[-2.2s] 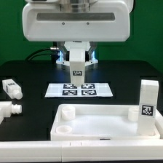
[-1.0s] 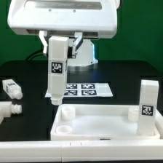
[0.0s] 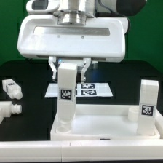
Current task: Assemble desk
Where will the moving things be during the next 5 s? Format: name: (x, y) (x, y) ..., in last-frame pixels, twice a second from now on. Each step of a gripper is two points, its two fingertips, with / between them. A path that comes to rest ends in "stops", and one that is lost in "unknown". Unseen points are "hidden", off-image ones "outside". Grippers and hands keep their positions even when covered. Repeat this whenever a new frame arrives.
white desk leg: (67, 95) (65, 99) (65, 103) (64, 104) (63, 104) (63, 104) (65, 104) (70, 107) (72, 108) (70, 109) (69, 109)
white desk leg: (148, 109) (148, 109) (147, 109) (147, 109) (147, 109) (147, 109) (149, 109) (151, 108) (153, 107) stops
gripper: (60, 81)/(76, 81) (59, 86)/(74, 87) (59, 90)/(74, 91) (55, 91)/(79, 93) (49, 84)/(82, 85) (48, 87)/(80, 85) (53, 88)/(71, 89) (62, 90)/(70, 92) (67, 90)/(65, 93) (61, 89)/(76, 92) (52, 89)/(83, 90)

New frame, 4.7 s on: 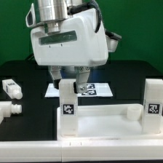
gripper: (60, 89)/(79, 92) (52, 91)/(87, 91) (61, 91)/(76, 91) (63, 90)/(69, 94) (65, 90)/(67, 94) (76, 90)/(67, 96) (72, 90)/(82, 98) (61, 92)/(88, 96) (63, 94)/(81, 96) (67, 94)/(69, 97) (67, 94)/(68, 97)

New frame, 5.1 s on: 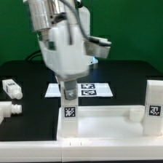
white desk leg: (70, 111) (70, 111) (70, 111) (69, 111) (68, 110) (66, 109) stops
gripper: (65, 94)/(70, 98) (59, 94)/(81, 97) (54, 95)/(89, 93) (61, 94)/(76, 94) (66, 92)/(72, 95) (67, 91)/(64, 95) (70, 90)/(63, 95) (84, 77)/(77, 85) (86, 73)/(80, 81) (96, 73)/(95, 82) (97, 77)/(96, 86)

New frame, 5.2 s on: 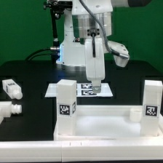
white desk leg: (66, 109) (66, 109) (66, 109) (66, 108) (68, 107) (78, 109) (97, 106) (122, 100) (136, 94) (124, 87) (117, 83)
white desk leg: (151, 109) (151, 109) (151, 109) (150, 109) (146, 103) (142, 96) (131, 89) (111, 81) (94, 76) (67, 76) (50, 74)
white desk top: (107, 124) (107, 124) (107, 124) (107, 123) (103, 120) (98, 118) (96, 116) (96, 113) (95, 108) (81, 104) (79, 103)
gripper: (97, 82)/(97, 91) (97, 86)/(97, 96) (103, 104)/(103, 117) (104, 107)/(104, 115) (102, 109)/(102, 110) (81, 107)/(82, 108) (65, 106)/(67, 106) (58, 108)/(60, 108) (63, 108)/(65, 107) (69, 108)/(70, 107) (74, 109)/(75, 108)

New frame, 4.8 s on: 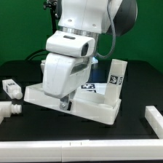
white desk leg: (116, 83) (118, 83) (130, 87) (139, 90) (139, 90) (139, 93) stops
white desk leg: (48, 76) (53, 71) (64, 75) (73, 78) (72, 84) (70, 90) (69, 93) stops
white desk top: (73, 101) (87, 106) (98, 111) (106, 115) (108, 118) (108, 123) (108, 124) stops
gripper: (65, 108)/(66, 107) (87, 114)/(86, 113) (89, 115)/(88, 114) (104, 124)/(104, 123) (106, 127)/(106, 126) (112, 135)/(112, 134) (109, 137)/(109, 136) (94, 112)/(98, 103) (74, 96)/(84, 88) (51, 77)/(65, 72) (29, 62)/(45, 57)

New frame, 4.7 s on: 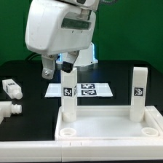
white desk leg: (5, 109) (5, 109) (5, 109) (5, 109) (5, 109) (5, 109) (5, 109) (5, 109) (5, 109) (5, 109) (8, 106)
gripper: (50, 77)/(65, 71) (15, 60)/(34, 55) (17, 65)/(32, 59) (8, 80)/(18, 69) (6, 90)/(11, 77) (5, 95)/(10, 81) outside/(0, 85) outside/(0, 86) outside outside outside

